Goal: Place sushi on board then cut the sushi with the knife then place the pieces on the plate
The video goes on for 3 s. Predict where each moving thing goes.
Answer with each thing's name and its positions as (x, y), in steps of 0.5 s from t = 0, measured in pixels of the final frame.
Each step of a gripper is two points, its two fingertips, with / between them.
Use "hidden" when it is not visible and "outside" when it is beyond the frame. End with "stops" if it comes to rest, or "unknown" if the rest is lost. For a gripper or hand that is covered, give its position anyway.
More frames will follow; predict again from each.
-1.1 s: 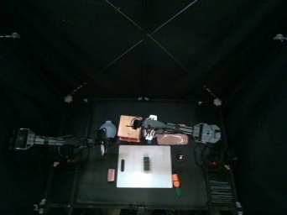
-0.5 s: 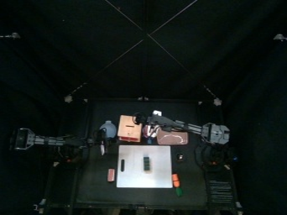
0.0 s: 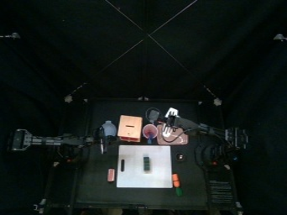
red plastic knife: (156, 123) (156, 132) (153, 150) (151, 154) (150, 155) stops
left gripper: (117, 143)/(117, 140) (117, 143)/(117, 140) (121, 146)/(121, 144) (126, 153)/(126, 147) (134, 159)/(135, 147) (141, 162)/(143, 150) (143, 162)/(145, 150)
right gripper: (158, 123)/(159, 121) (160, 134)/(161, 132) (160, 151)/(160, 149) (158, 155)/(158, 153) (157, 156)/(157, 154) stops

